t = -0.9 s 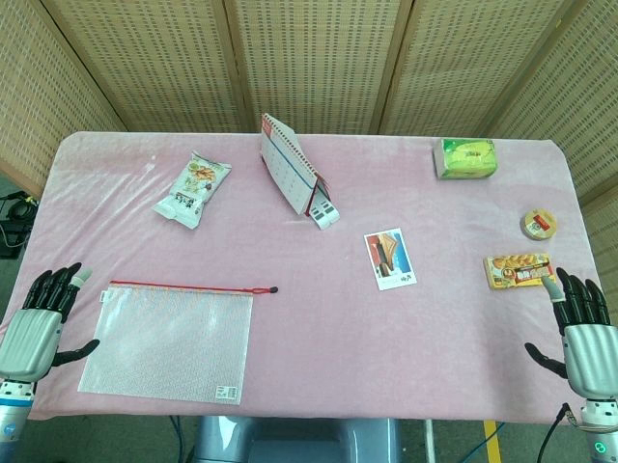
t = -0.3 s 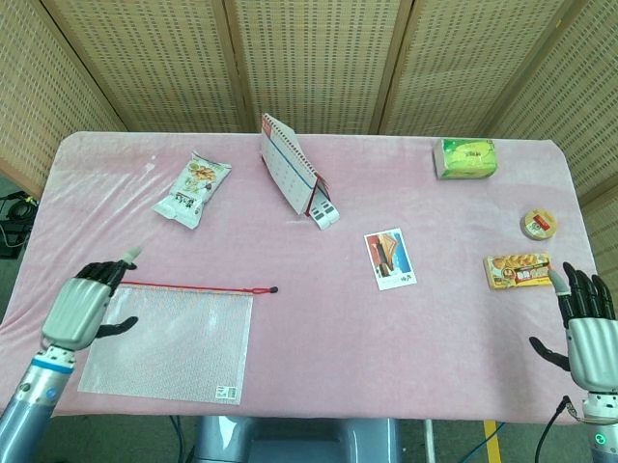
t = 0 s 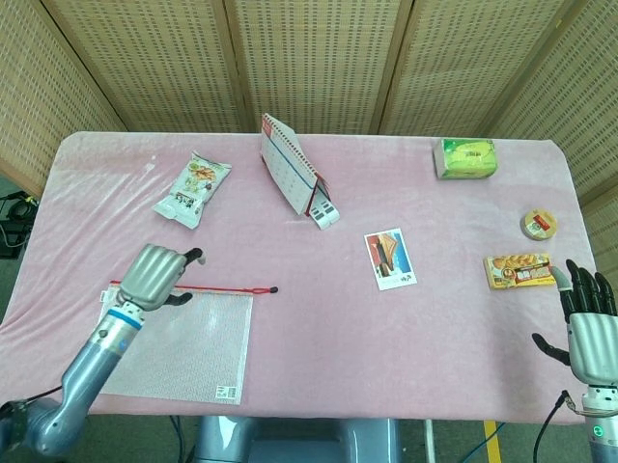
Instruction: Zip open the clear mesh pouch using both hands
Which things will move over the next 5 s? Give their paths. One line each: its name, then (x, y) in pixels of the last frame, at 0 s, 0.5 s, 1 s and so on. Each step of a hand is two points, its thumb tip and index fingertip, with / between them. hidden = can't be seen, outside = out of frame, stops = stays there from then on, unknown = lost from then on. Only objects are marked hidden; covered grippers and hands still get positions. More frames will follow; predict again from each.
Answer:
clear mesh pouch with red zipper: (170, 341) (170, 341) (170, 341) (170, 341) (170, 341) (170, 341) (171, 341) (179, 337) (210, 320) (231, 308) (243, 303)
left hand: (191, 295)/(203, 261) (259, 296)/(269, 276) (258, 294)/(267, 279) (259, 297)/(268, 283) (263, 298)/(269, 287) (263, 297)/(268, 289) (264, 295)/(268, 289) (269, 284)/(272, 279) (280, 263)/(283, 258) (298, 257)/(301, 252) (309, 252)/(312, 248)
right hand: (533, 335)/(552, 267) (542, 330)/(564, 262) (539, 329)/(559, 262) (538, 330)/(557, 262) (538, 329)/(558, 261) (538, 329)/(558, 261) (538, 329)/(558, 261) (529, 328)/(547, 260) (479, 319)/(487, 251) (400, 301)/(399, 242) (358, 297)/(353, 254)

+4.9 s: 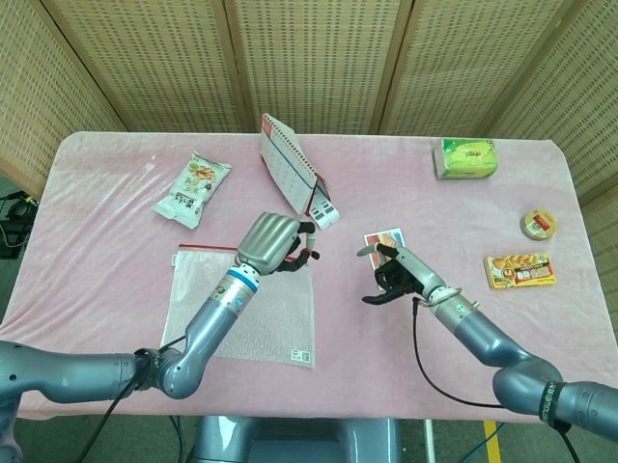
clear mesh pouch with red zipper: (240, 304) (251, 301) (258, 300) (264, 298) (269, 295) (280, 289) (294, 282) (303, 275) (312, 266) (300, 263) (279, 261)
left hand: (307, 253)/(310, 248) (318, 251)/(321, 246) (324, 253)/(327, 247) (328, 255)/(331, 249) (327, 257)/(331, 251) (316, 250)/(319, 244) (295, 237)/(296, 231) (260, 221)/(259, 216) (213, 209)/(211, 203) (189, 215)/(183, 184) (187, 227)/(173, 158)
right hand: (363, 299)/(357, 254) (336, 287)/(337, 256) (328, 279)/(336, 253) (326, 272)/(336, 253) (330, 266)/(338, 258) (335, 261)/(343, 258) (345, 254)/(352, 251) (362, 247)/(371, 244) (383, 243)/(393, 240) (386, 252)/(399, 226) (384, 264)/(402, 205)

